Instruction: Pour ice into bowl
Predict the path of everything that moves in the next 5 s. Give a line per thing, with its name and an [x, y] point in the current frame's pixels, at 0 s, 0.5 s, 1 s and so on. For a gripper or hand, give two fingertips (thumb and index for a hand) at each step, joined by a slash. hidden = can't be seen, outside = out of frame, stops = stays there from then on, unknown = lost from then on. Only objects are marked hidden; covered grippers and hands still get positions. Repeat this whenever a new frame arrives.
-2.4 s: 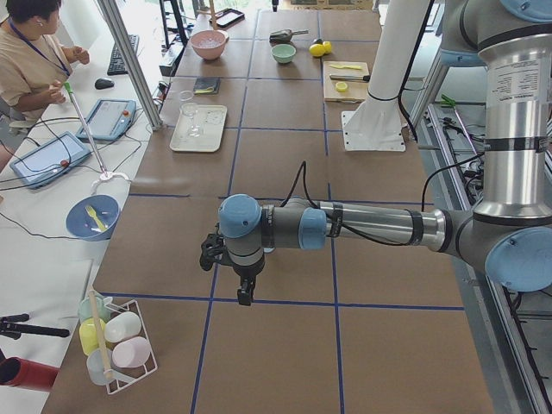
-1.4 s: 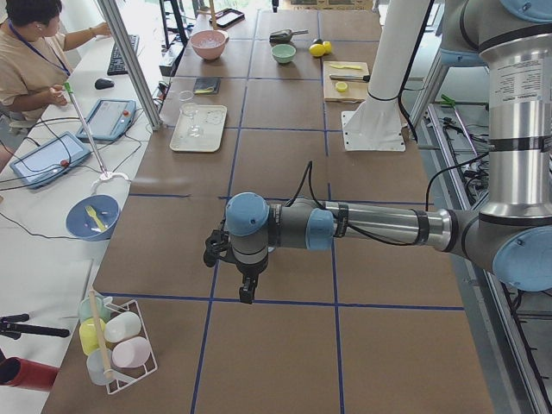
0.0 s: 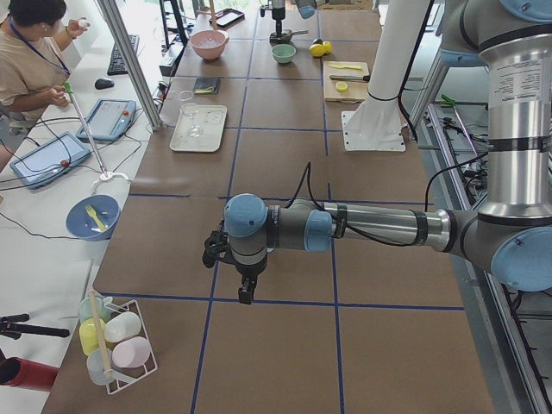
green bowl: [284, 53] [282, 53] [281, 53] [278, 55] [273, 73] [276, 104] [278, 122] [277, 130] [277, 138] stops
hand on the right: [81, 27]/[86, 21] [85, 28]/[89, 21] [88, 30]/[91, 21] [93, 31]/[96, 22] [104, 30]/[111, 27] [105, 31]/[111, 29] [99, 38]/[103, 38] [88, 49]/[88, 52] [76, 60]/[72, 66] [72, 65]/[67, 72] [72, 67]/[67, 75]
robot's left gripper: [250, 298]/[258, 267] [250, 297]/[258, 267] [250, 298]/[259, 267] [250, 297]/[258, 267] [245, 287]/[255, 258] [243, 277]/[254, 248] [240, 270]/[253, 242] [241, 268]/[254, 240] [241, 266]/[254, 239] [234, 264]/[250, 237] [231, 243]/[247, 219]
robot's right gripper: [280, 45]/[280, 39] [282, 51]/[282, 45] [283, 53]/[283, 52] [278, 53]/[278, 53] [273, 74]/[274, 73] [280, 105]/[281, 105] [280, 129]/[280, 129] [282, 137]/[282, 136] [279, 138]/[283, 134] [273, 111]/[281, 108] [270, 92]/[278, 89]

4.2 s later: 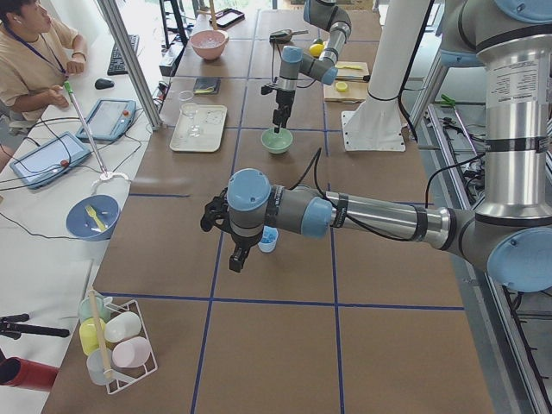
hand on the left: [63, 88]/[66, 97] [61, 89]/[64, 98] [58, 91]/[61, 99] [48, 64]/[52, 70] [35, 26]/[41, 29] [29, 26]/[39, 27] [24, 28]/[38, 26] [22, 28]/[37, 26] [22, 28]/[37, 26] [22, 28]/[37, 26] [28, 28]/[40, 26]
robot's left gripper: [240, 266]/[253, 238] [233, 259]/[248, 234] [234, 237]/[250, 213] [253, 234]/[263, 210] [266, 244]/[271, 219] [272, 244]/[276, 219] [287, 246]/[289, 223] [287, 252]/[288, 230] [284, 251]/[285, 229] [281, 253]/[281, 231] [271, 253]/[270, 231]
robot's right gripper: [277, 133]/[283, 129] [271, 100]/[280, 98] [269, 92]/[278, 89] stops

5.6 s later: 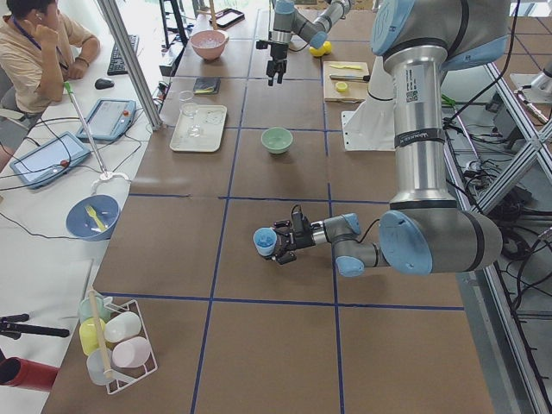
light blue cup: [265, 241] [262, 241] [260, 241] [258, 237] [261, 206] [264, 175] [268, 152] [271, 139] [270, 138] [270, 136] [271, 133]
hand on the left: [40, 26]/[47, 26] [56, 25]/[64, 27] [73, 23]/[81, 28] [85, 26]/[93, 32] [67, 55]/[72, 61] [49, 83]/[51, 89] [32, 93]/[34, 99] [22, 97]/[25, 103] [24, 97]/[28, 103] stops
hand on the right: [72, 68]/[66, 77] [71, 68]/[66, 76] [71, 68]/[66, 76] [71, 68]/[65, 76] [69, 69]/[65, 76] [68, 69]/[64, 76] [68, 69]/[64, 76] [60, 72]/[57, 79] [39, 81]/[40, 88] [21, 88]/[24, 96] [23, 90]/[27, 98]
robot's left gripper: [265, 257]/[263, 235] [259, 254]/[258, 233] [256, 257]/[255, 236] [252, 252]/[252, 236] [249, 221]/[253, 207] [252, 179]/[259, 172] [259, 153]/[266, 151] [259, 135]/[266, 139] [259, 132]/[266, 144] stops

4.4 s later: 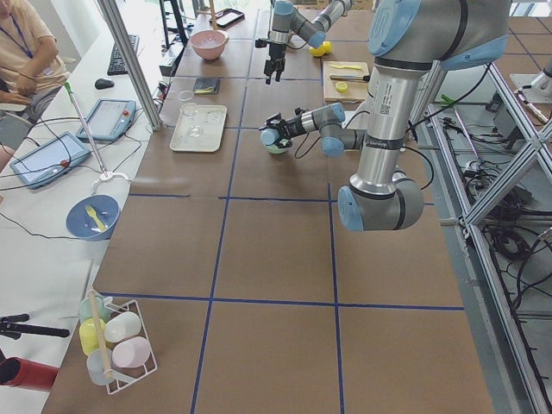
light blue cup: [270, 136] [270, 133] [271, 134] [273, 145] [273, 160] [272, 177] [272, 202] [272, 226] [268, 228] [263, 230] [260, 232]
robot's left gripper: [260, 131]/[266, 145] [261, 130]/[266, 145] [261, 125]/[267, 139] [261, 140]/[269, 149] [264, 164]/[269, 161] [266, 188]/[267, 179] [267, 217]/[268, 202] [265, 239]/[268, 223] [258, 240]/[260, 225] [253, 243]/[255, 228] [253, 244]/[254, 229]

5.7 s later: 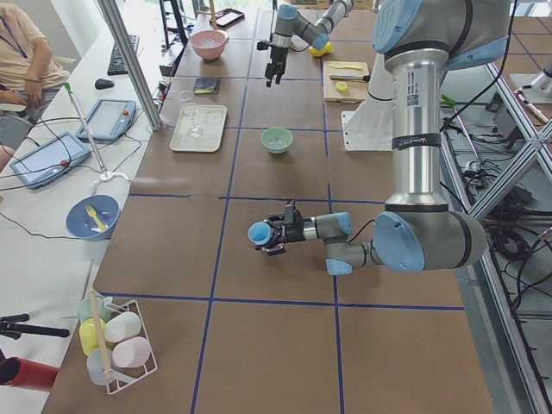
robot's left gripper: [255, 247]/[257, 227] [256, 247]/[259, 227] [266, 248]/[271, 228] [280, 250]/[288, 232] [290, 261]/[302, 244] [279, 272]/[292, 254] [254, 271]/[269, 251] [243, 267]/[257, 243] stops
robot's right gripper: [269, 89]/[277, 86] [269, 89]/[277, 86] [269, 89]/[277, 86] [269, 88]/[277, 86] [269, 88]/[277, 85] [269, 88]/[277, 85] [272, 93]/[280, 91] [284, 113]/[290, 110] [280, 131]/[287, 123] [275, 137]/[282, 128] [278, 138]/[283, 129]

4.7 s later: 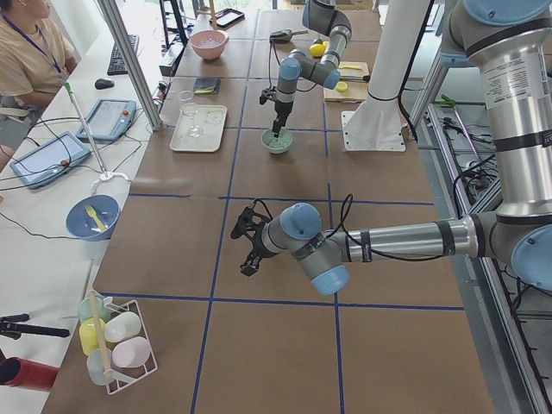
green bowl: [277, 141] [277, 140] [276, 140] [278, 114] [281, 89] [283, 64] [284, 54] [282, 55] [280, 57] stops
robot's right gripper: [277, 138]/[283, 128] [280, 138]/[283, 131] [281, 134]/[281, 133] [284, 109]/[284, 108] [281, 83]/[282, 83] [282, 56]/[282, 56] [287, 50]/[287, 49] [284, 51]/[284, 51] [281, 56]/[282, 55] [282, 60]/[282, 59] [283, 61]/[284, 60]

